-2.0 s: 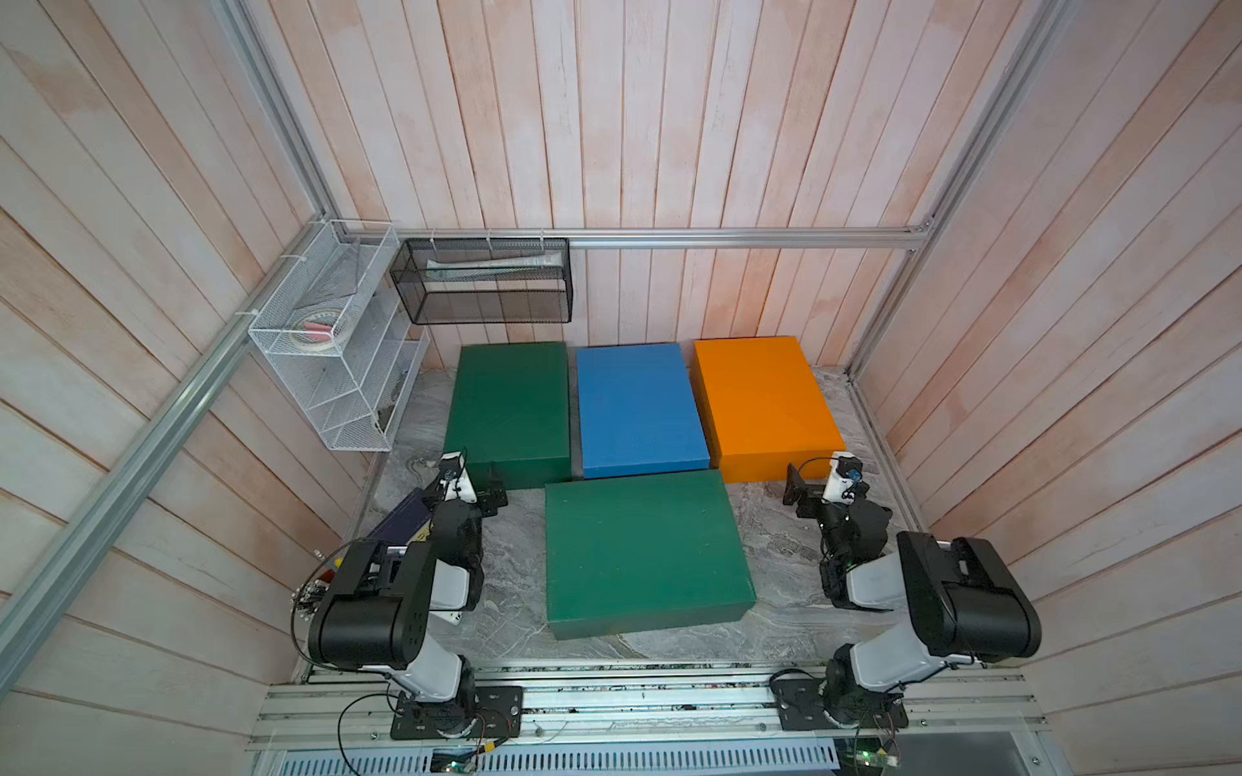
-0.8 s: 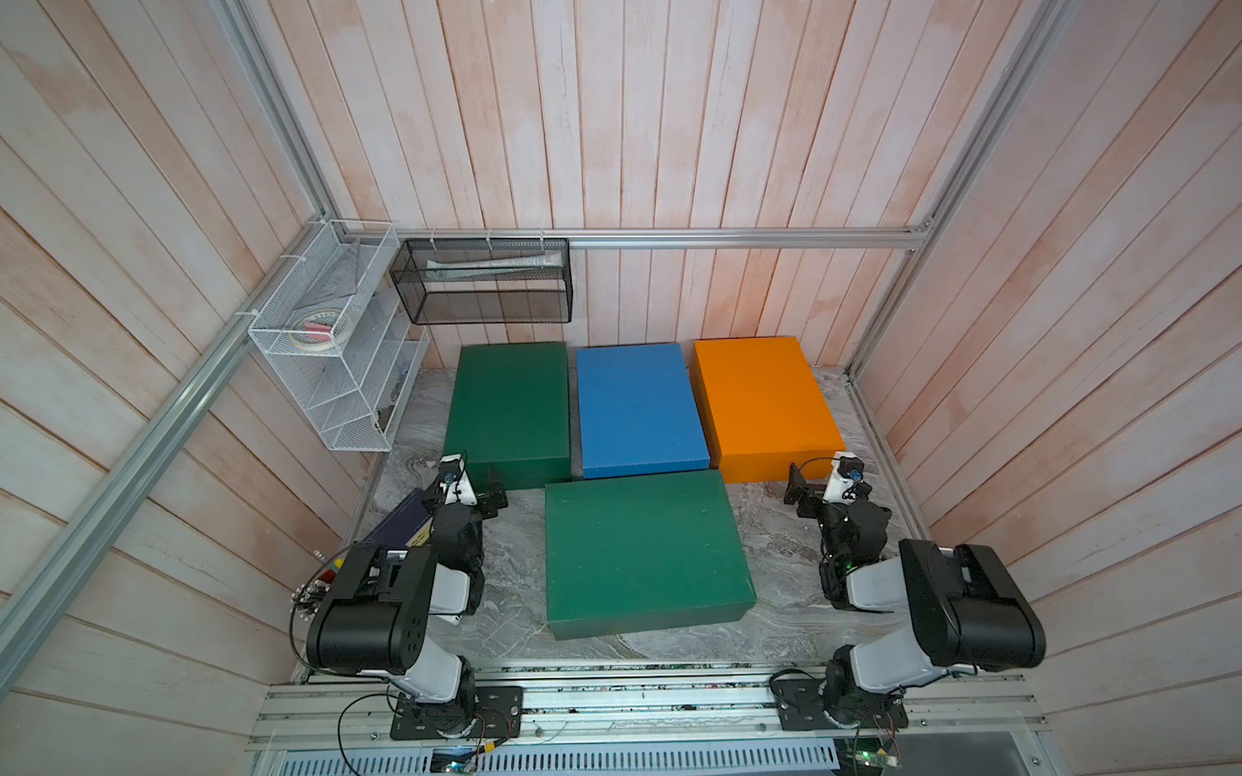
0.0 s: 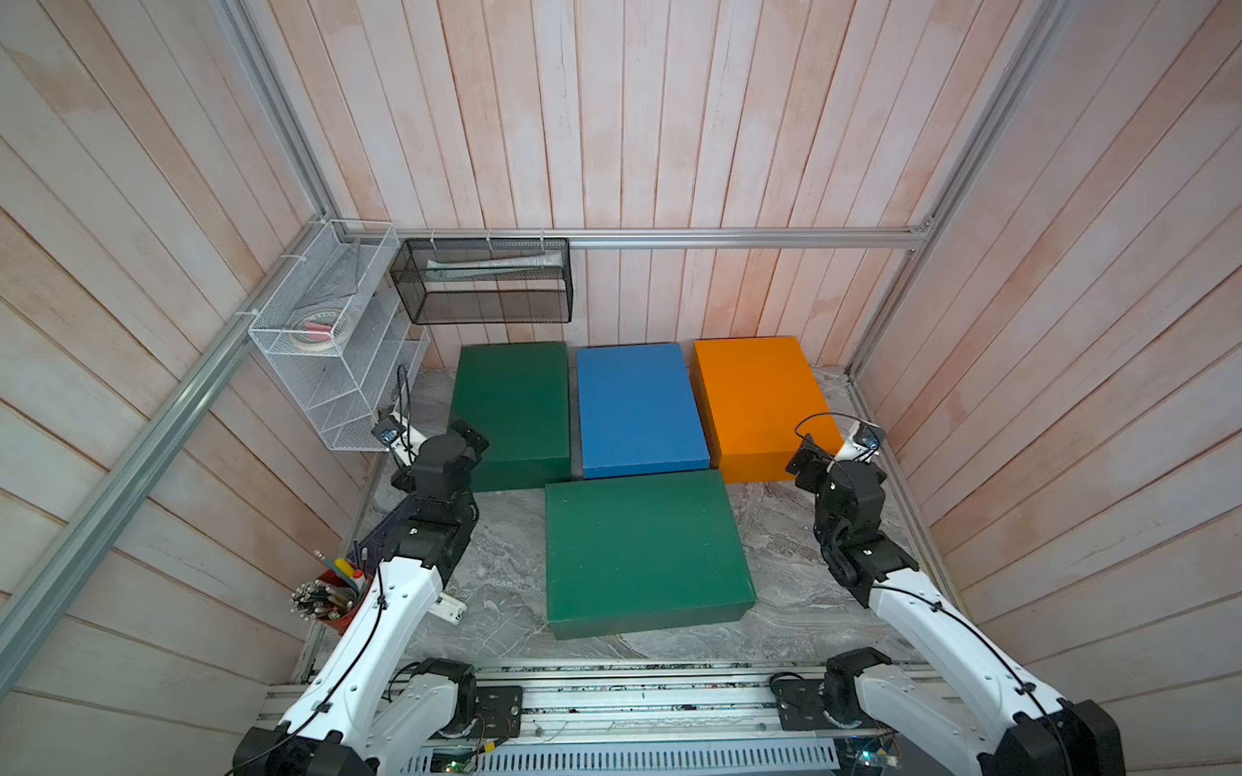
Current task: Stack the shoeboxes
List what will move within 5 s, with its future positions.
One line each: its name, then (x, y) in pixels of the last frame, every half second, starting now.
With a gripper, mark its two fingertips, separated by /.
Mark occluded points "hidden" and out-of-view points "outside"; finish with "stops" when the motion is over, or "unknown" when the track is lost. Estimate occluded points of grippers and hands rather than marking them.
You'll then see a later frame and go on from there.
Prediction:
robot's left gripper: (414, 454)/(455, 417) (452, 466)/(496, 436) (497, 489)/(537, 461) (524, 547)/(554, 515) (535, 570)/(561, 534) (548, 570)/(569, 534) (552, 567)/(571, 535) (550, 566)/(570, 533) (546, 555)/(567, 520) (546, 555)/(569, 521) (547, 561)/(567, 531)
robot's right gripper: (809, 436)/(858, 455) (770, 472)/(809, 480) (732, 502)/(766, 507) (717, 531)/(747, 538) (718, 529)/(745, 540) (715, 531)/(739, 543) (711, 531)/(733, 544) (707, 524)/(728, 536) (706, 513)/(727, 524) (706, 514)/(728, 526) (709, 523)/(730, 534)

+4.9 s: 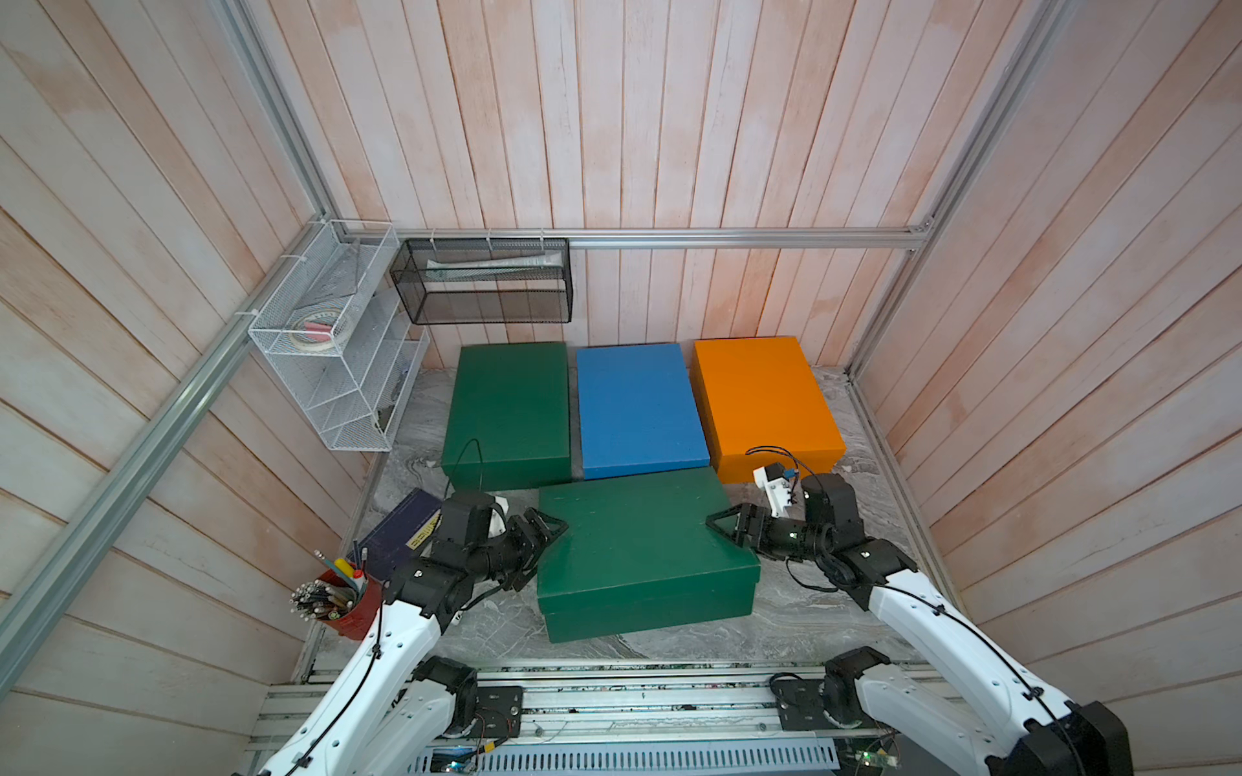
large green shoebox: (646, 555) (646, 562) (645, 562) (642, 541) (640, 492) (639, 439) (640, 404) stops
robot's left gripper: (547, 558)/(567, 526) (549, 572)/(565, 548) (548, 566)/(563, 545) (540, 545)/(555, 523) (535, 500)/(555, 481) (544, 434)/(564, 416) (555, 389)/(572, 372) (555, 386)/(575, 362) (520, 387)/(540, 358) (510, 426)/(533, 399) (543, 447)/(565, 421)
robot's right gripper: (708, 520)/(729, 530) (711, 538)/(730, 547) (714, 537)/(729, 546) (714, 511)/(729, 519) (713, 471)/(730, 478) (706, 426)/(722, 434) (709, 393)/(725, 404) (706, 385)/(724, 398) (726, 378)/(746, 394) (757, 358)/(777, 372) (744, 320)/(759, 332)

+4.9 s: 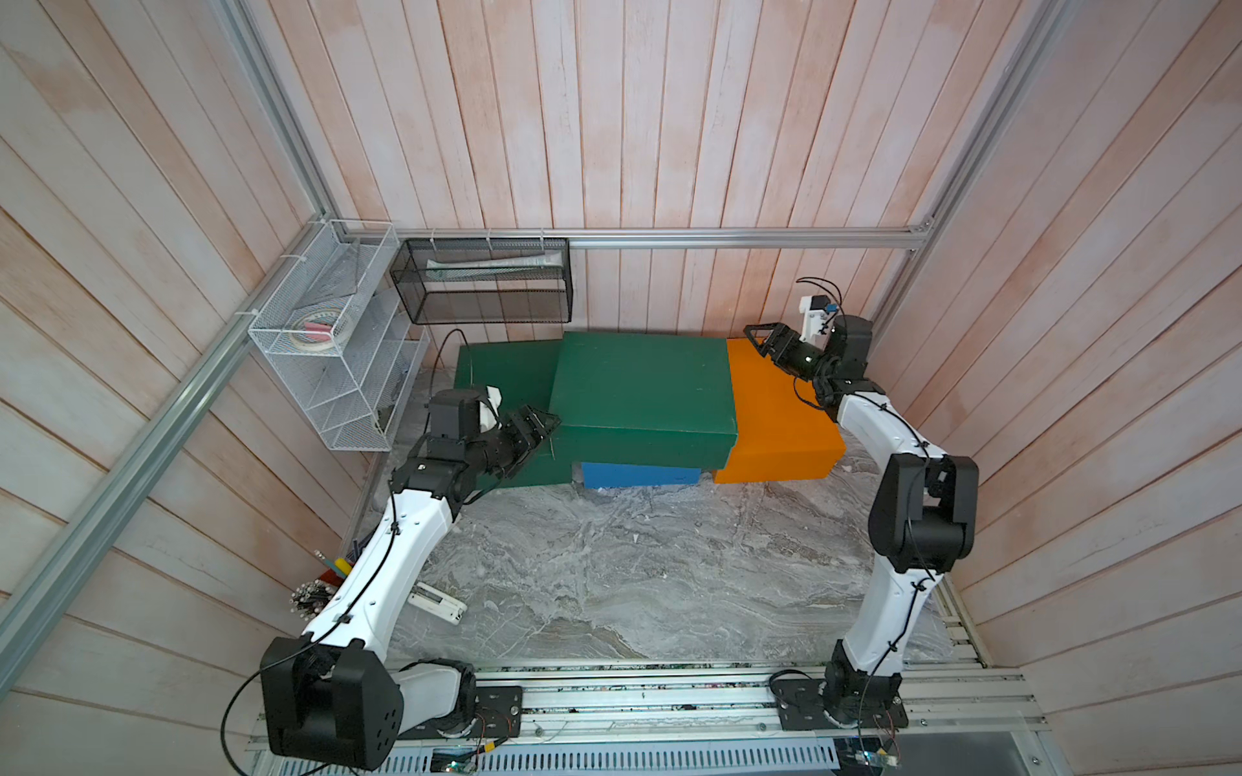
robot's left gripper: (537, 446)/(559, 420) (562, 441)/(583, 416) (562, 431)/(584, 406) (560, 424)/(583, 400) (566, 407)/(589, 383) (574, 392)/(596, 368) (562, 401)/(586, 375) (568, 408)/(592, 381) (581, 396)/(605, 370) (578, 391)/(604, 366) (555, 412)/(583, 387)
robot's right gripper: (746, 328)/(762, 341) (724, 315)/(735, 325) (715, 343)/(727, 352) (724, 375)/(736, 383) (728, 391)/(740, 398) (730, 401)/(742, 408) (728, 407)/(741, 415) (730, 409)/(744, 416) (720, 424)/(733, 431) (713, 427)/(725, 434) (710, 429)/(723, 434)

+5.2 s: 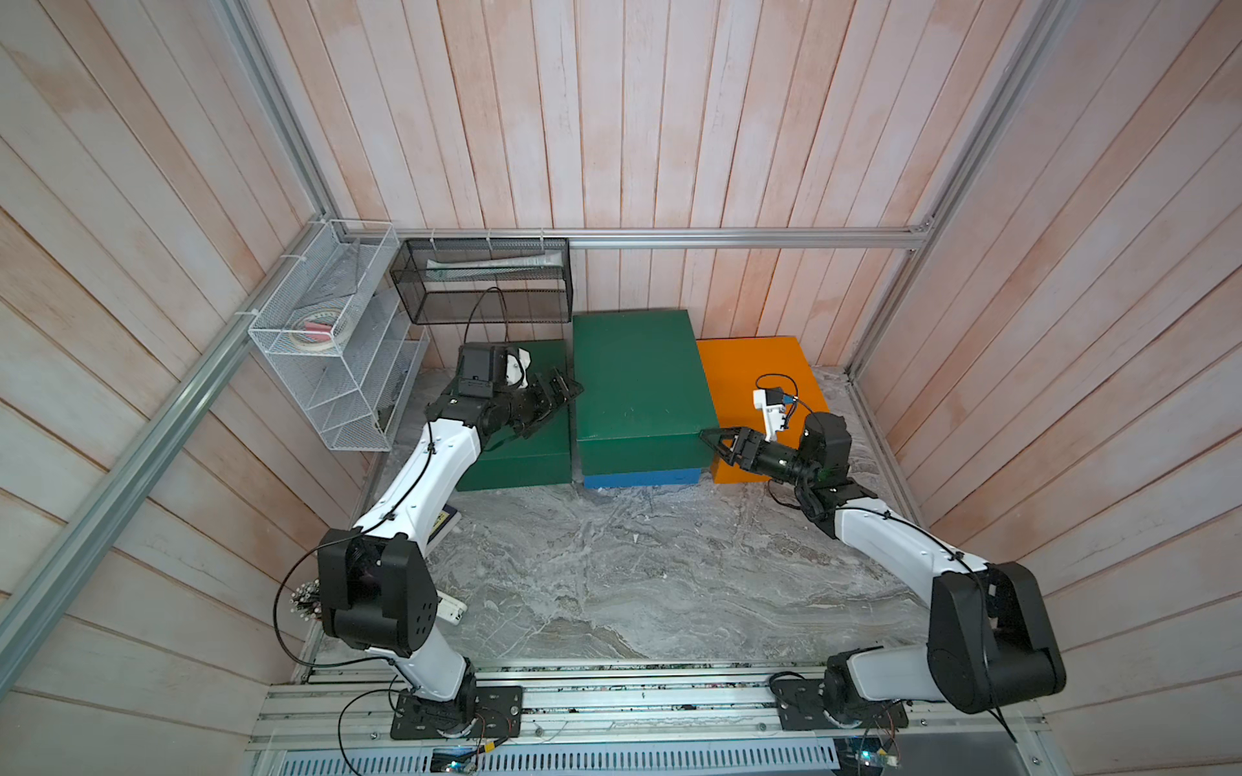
robot's left gripper: (554, 414)/(582, 389) (552, 463)/(581, 440) (580, 473)/(601, 458) (583, 452)/(605, 437) (559, 423)/(584, 407) (553, 420)/(575, 394) (576, 419)/(594, 393) (566, 418)/(585, 391) (556, 444)/(560, 440) (570, 452)/(572, 450) (577, 448)/(579, 446)
robot's right gripper: (702, 433)/(715, 438) (704, 439)/(719, 443) (704, 439)/(720, 443) (700, 430)/(715, 435) (713, 420)/(727, 425) (716, 408)/(726, 417) (715, 408)/(725, 420) (720, 411)/(729, 423) (728, 432)/(728, 432) (715, 429)/(715, 429) (710, 427)/(710, 427)

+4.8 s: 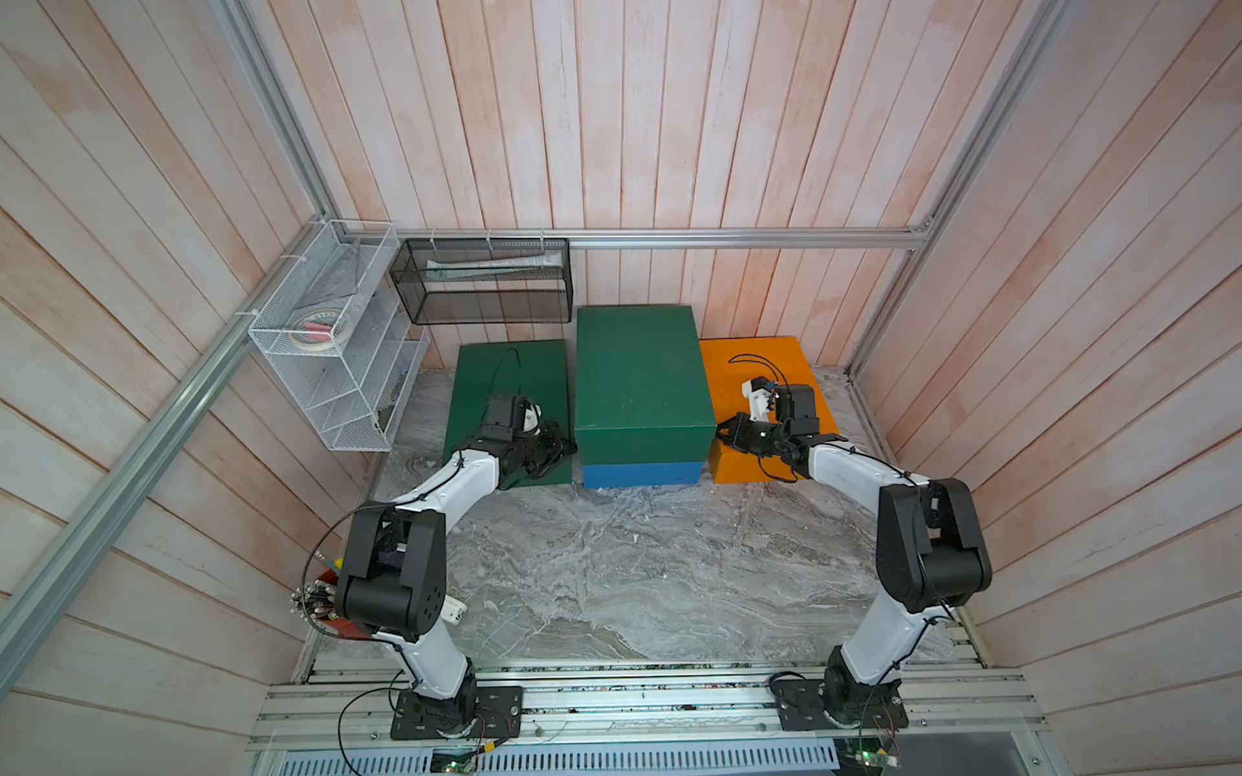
large green shoebox: (642, 386) (642, 386) (639, 378) (642, 384) (640, 392) (641, 410) (643, 425) stops
blue shoebox: (639, 415) (639, 415) (639, 413) (639, 415) (637, 423) (637, 441) (637, 456) stops
robot's left gripper: (576, 449)/(577, 447) (576, 442)/(578, 440) (568, 435)/(570, 434) (575, 443)/(577, 442) (575, 466)/(577, 464) (571, 488)/(572, 486) (570, 498)/(573, 496) (556, 477)/(558, 475) (551, 463)/(554, 461) stops
robot's right gripper: (713, 429)/(714, 429) (702, 429)/(703, 429) (700, 425)/(700, 426) (699, 429)/(700, 429) (698, 433)/(698, 433) (699, 460)/(699, 460) (707, 475)/(707, 475) (739, 484)/(739, 484) (722, 518)/(723, 518) (715, 512)/(716, 512) (718, 504)/(718, 504)

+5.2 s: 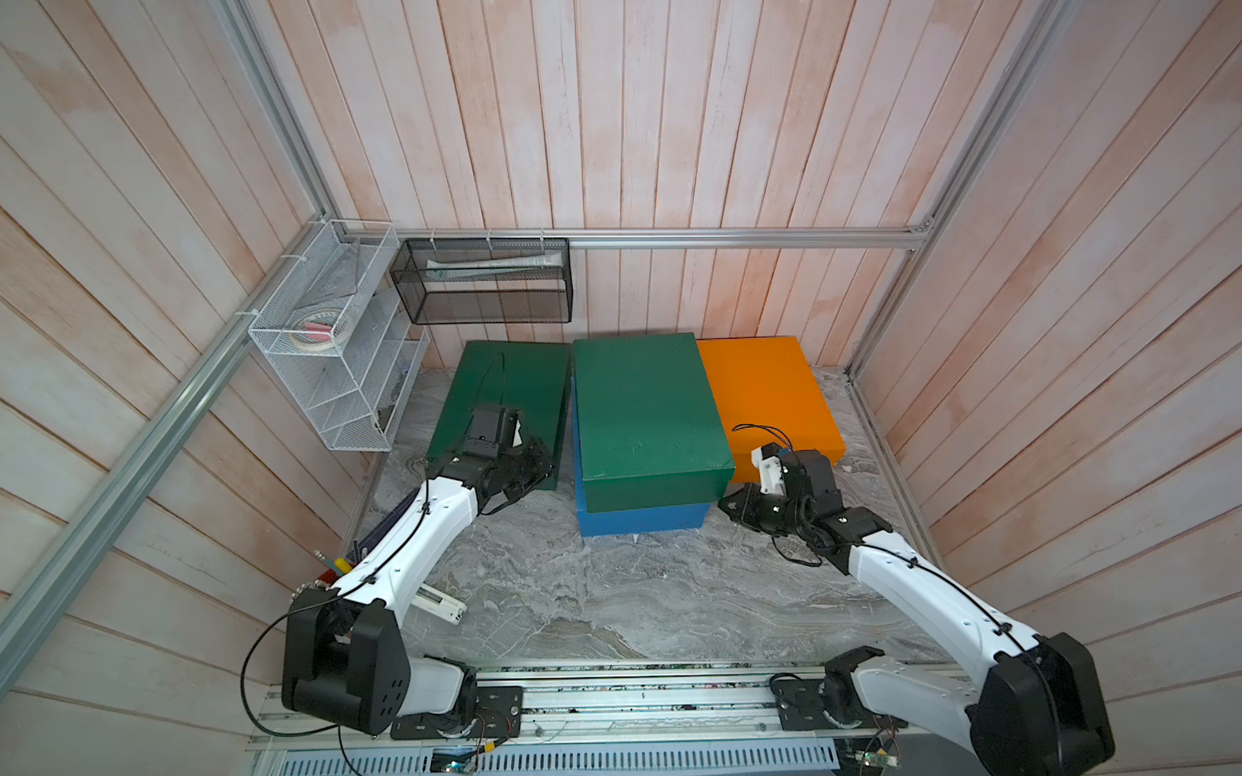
robot's left gripper: (552, 467)/(555, 465) (554, 469)/(557, 467) (560, 453)/(563, 450) (568, 455)/(571, 452) (570, 454)/(573, 451) (571, 454)/(574, 452) (573, 450)/(576, 447) (570, 455)/(575, 451) (541, 428)/(547, 423) (536, 408)/(554, 397) (455, 398)/(497, 367)
robot's right gripper: (721, 502)/(721, 503) (754, 464)/(754, 465) (732, 425)/(732, 425) (707, 427)/(707, 427) (699, 430)/(699, 430) (709, 401)/(709, 401) (695, 375)/(695, 375) (698, 371)/(699, 371) (767, 378)/(767, 378) (823, 406)/(829, 411) (762, 371)/(782, 377)

